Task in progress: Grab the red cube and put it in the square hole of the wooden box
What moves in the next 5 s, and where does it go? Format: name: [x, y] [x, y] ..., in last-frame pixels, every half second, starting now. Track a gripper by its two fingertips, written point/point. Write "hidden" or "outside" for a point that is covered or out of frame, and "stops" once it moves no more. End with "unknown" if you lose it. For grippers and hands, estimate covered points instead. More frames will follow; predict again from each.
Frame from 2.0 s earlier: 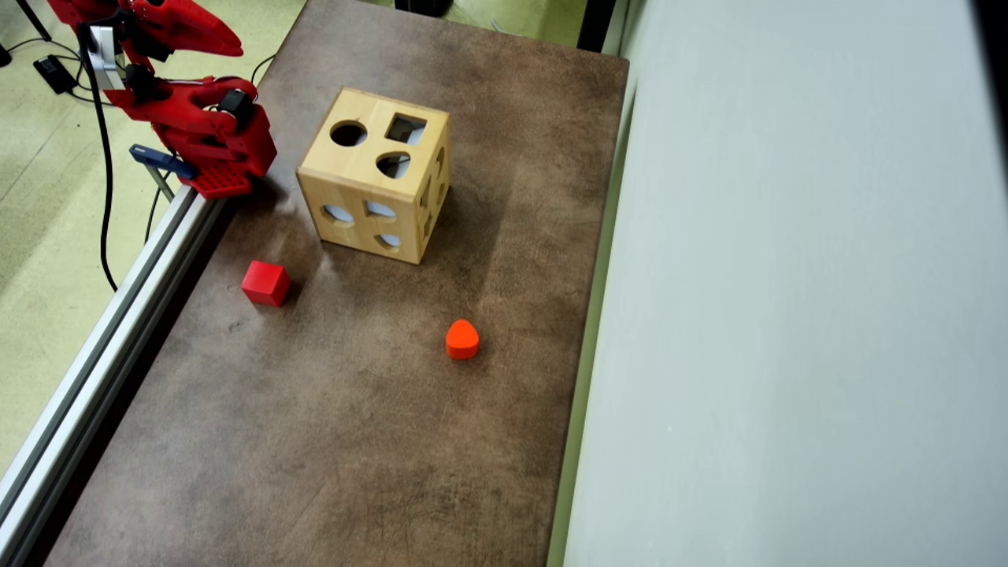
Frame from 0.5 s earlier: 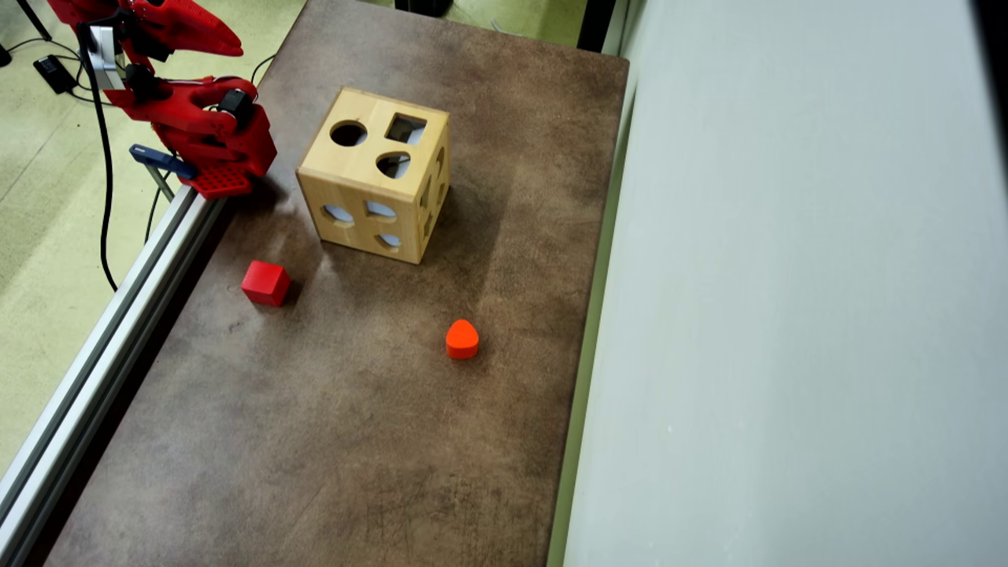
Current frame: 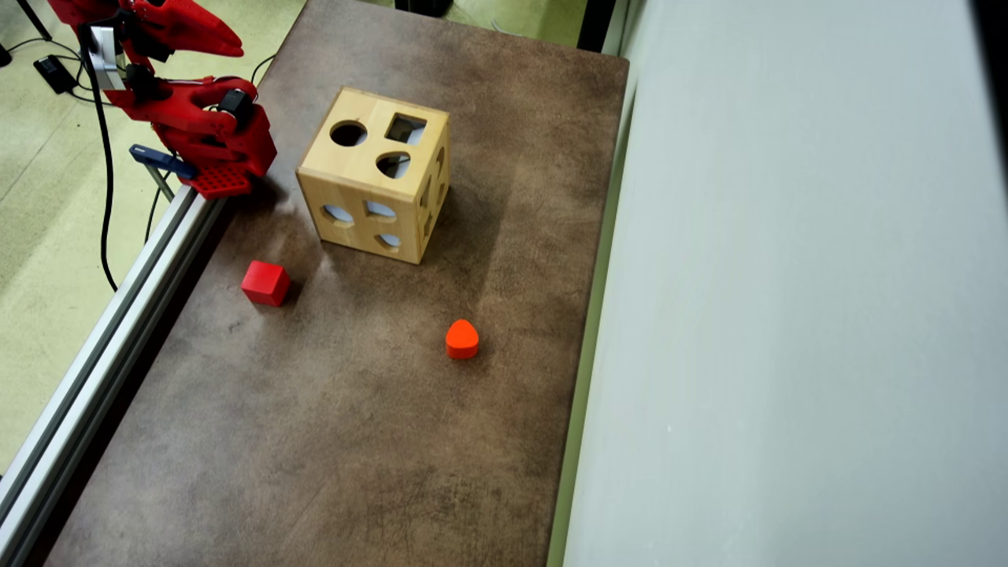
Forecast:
gripper: [250, 59]/[250, 56] [275, 63]/[277, 60] [259, 123]/[263, 122] [237, 197]/[242, 198] [234, 246]/[238, 247] [238, 238]/[256, 242] [232, 256]/[261, 263] [236, 251]/[265, 261] [239, 273]/[267, 282] [244, 270]/[272, 280] [254, 278]/[283, 286]

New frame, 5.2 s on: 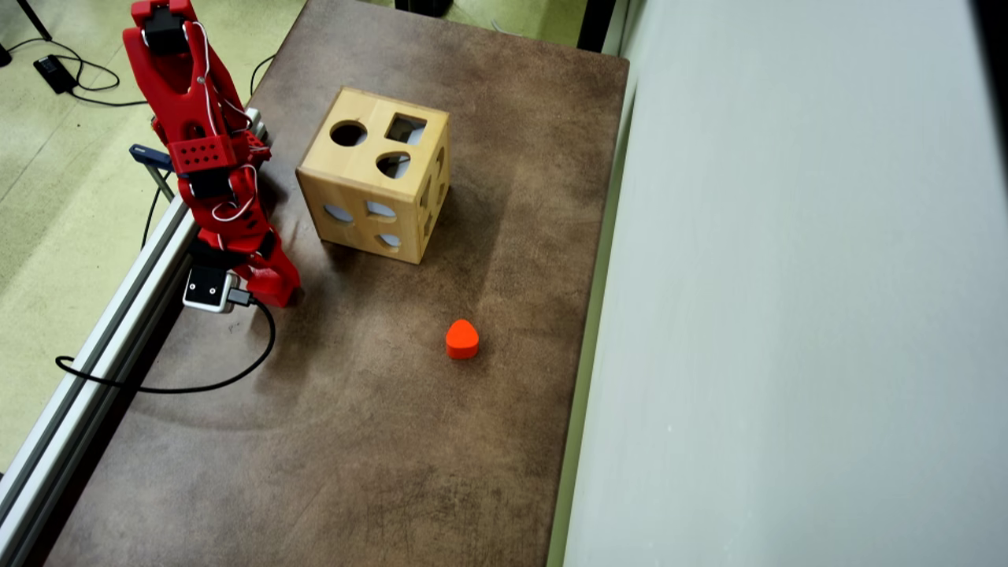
red cube: [269, 283] [269, 283] [268, 283] [269, 287] [257, 273] [296, 196] [349, 124] [385, 96] [394, 111] stops
gripper: [257, 277]/[287, 284] [257, 277]/[286, 284] [257, 277]/[277, 282] [257, 278]/[277, 283] [246, 264]/[264, 273] [277, 203]/[294, 209] [347, 100]/[366, 97] [373, 103]/[394, 104] [379, 106]/[401, 107] [379, 103]/[402, 104] [378, 111]/[400, 114]

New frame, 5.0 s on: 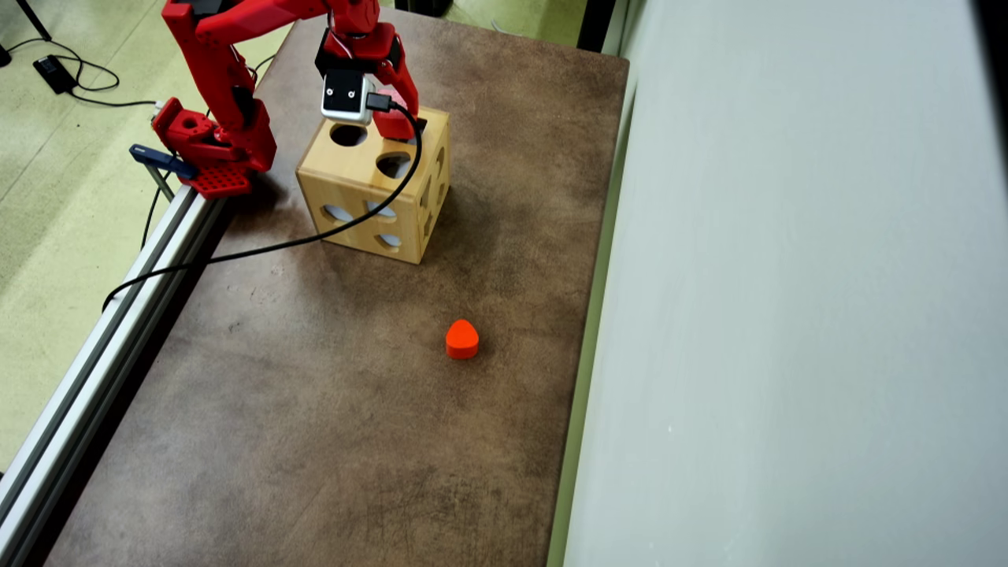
gripper: [378, 111]/[400, 114] [382, 111]/[404, 114] [383, 114]/[405, 119] [385, 111]/[406, 115] [384, 118]/[405, 123] [382, 123]/[403, 129] [382, 123]/[403, 129] [376, 115]/[409, 122] [373, 106]/[391, 109] [374, 106]/[374, 106] [372, 133]/[372, 133]

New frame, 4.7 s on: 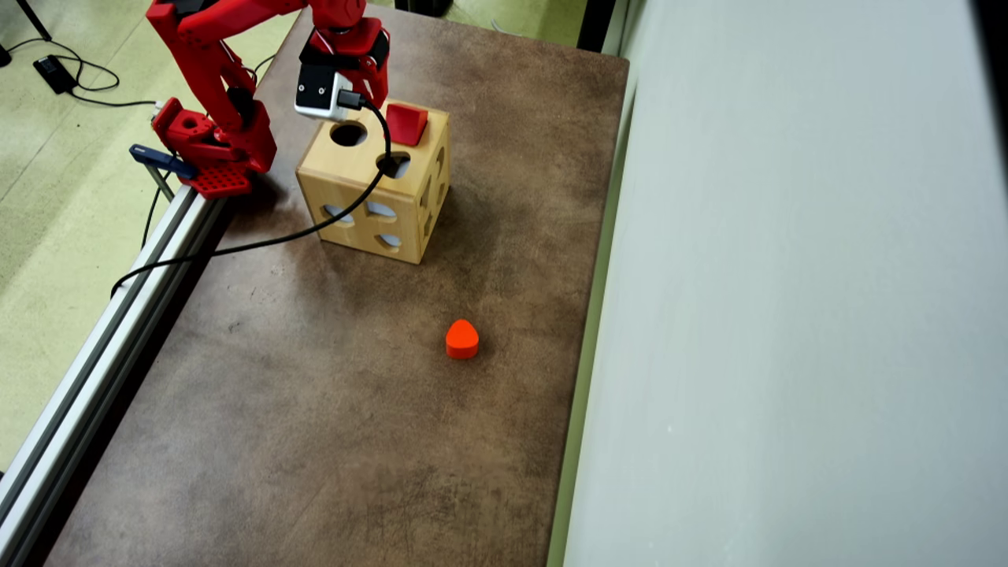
gripper: [374, 109]/[374, 109] [380, 134]/[381, 134] [389, 124]/[389, 124] [391, 115]/[391, 115] [392, 109]/[392, 109] [394, 99]/[394, 99] [396, 87]/[396, 87] [393, 84]/[394, 84] [391, 76]/[391, 76] [396, 98]/[397, 98] [404, 113]/[404, 114]

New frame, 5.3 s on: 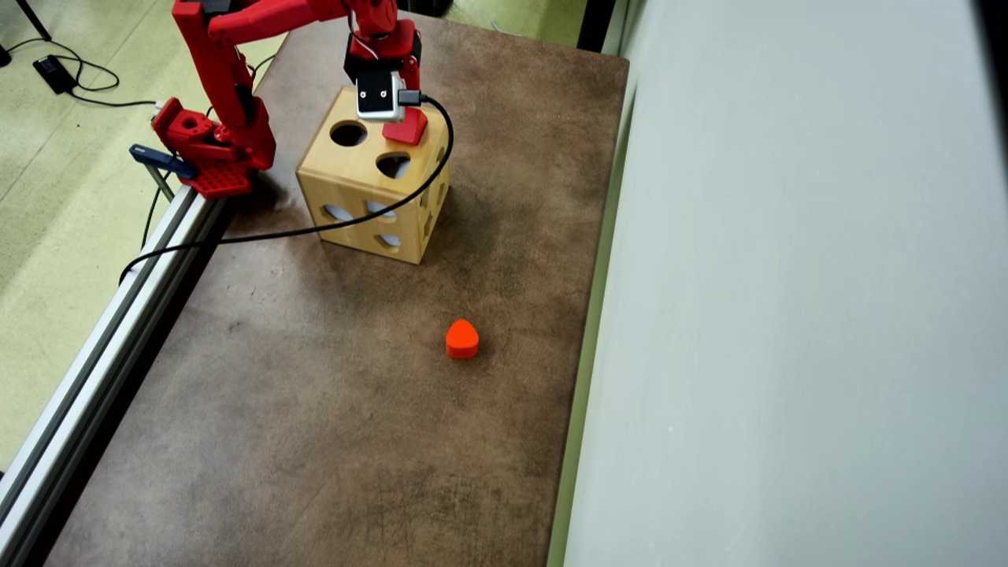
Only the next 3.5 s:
gripper: [402, 116]/[402, 116] [391, 127]/[391, 127] [390, 130]/[390, 130] [394, 118]/[394, 118] [396, 120]/[396, 120] [362, 36]/[362, 36] [286, 73]/[286, 73] [259, 65]/[259, 65]

